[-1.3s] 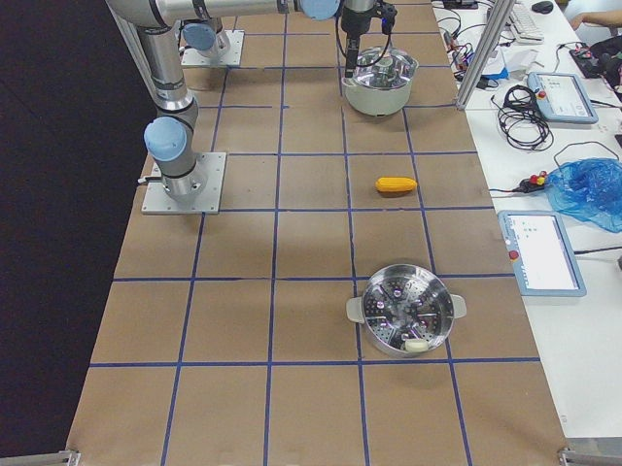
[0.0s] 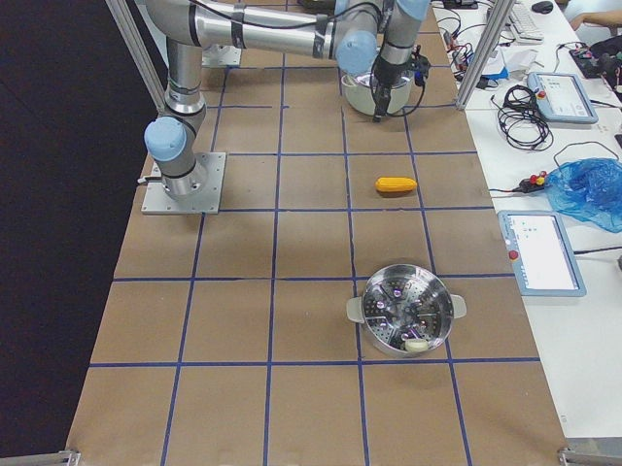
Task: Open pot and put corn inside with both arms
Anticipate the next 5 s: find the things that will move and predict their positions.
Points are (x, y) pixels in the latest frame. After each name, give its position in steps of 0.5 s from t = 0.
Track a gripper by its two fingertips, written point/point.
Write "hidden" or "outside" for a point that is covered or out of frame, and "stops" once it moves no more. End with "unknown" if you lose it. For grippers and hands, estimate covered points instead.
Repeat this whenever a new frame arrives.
yellow corn cob: (396, 184) (396, 184) (396, 183) (398, 179) (386, 146) (372, 109) (367, 97) (367, 98) (373, 92) (382, 77) (391, 63)
glass pot lid: (383, 66) (383, 66) (383, 66) (383, 66) (383, 66) (383, 66) (383, 65) (384, 63) (384, 54) (378, 47) (373, 41)
left gripper: (376, 122)/(376, 114) (387, 163)/(387, 154) (395, 190)/(395, 180) (396, 186)/(396, 177) (383, 154)/(383, 144) (368, 118)/(368, 109) (362, 107)/(362, 97) (362, 108)/(362, 98) (369, 102)/(369, 92) (378, 86)/(378, 77) (388, 70)/(388, 62)
right gripper: outside outside (378, 46)/(378, 39) (380, 56)/(380, 50) (381, 59)/(381, 53) (382, 61)/(382, 55) (383, 61)/(383, 55) (384, 59)/(384, 54) (384, 50)/(384, 45) (379, 44)/(379, 39) (374, 38)/(374, 33)

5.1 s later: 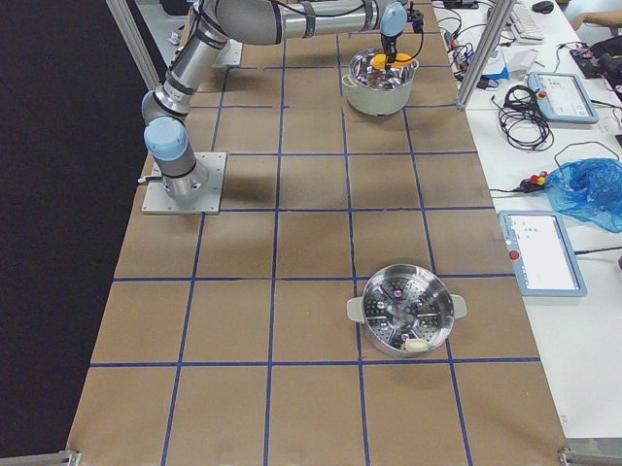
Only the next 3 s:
yellow corn cob: (392, 61) (386, 71) (382, 78) (380, 81) stops
left gripper: (389, 68)/(389, 60) (384, 77)/(384, 69) (377, 82)/(377, 74) (365, 78)/(365, 70) (352, 74)/(352, 66) stops

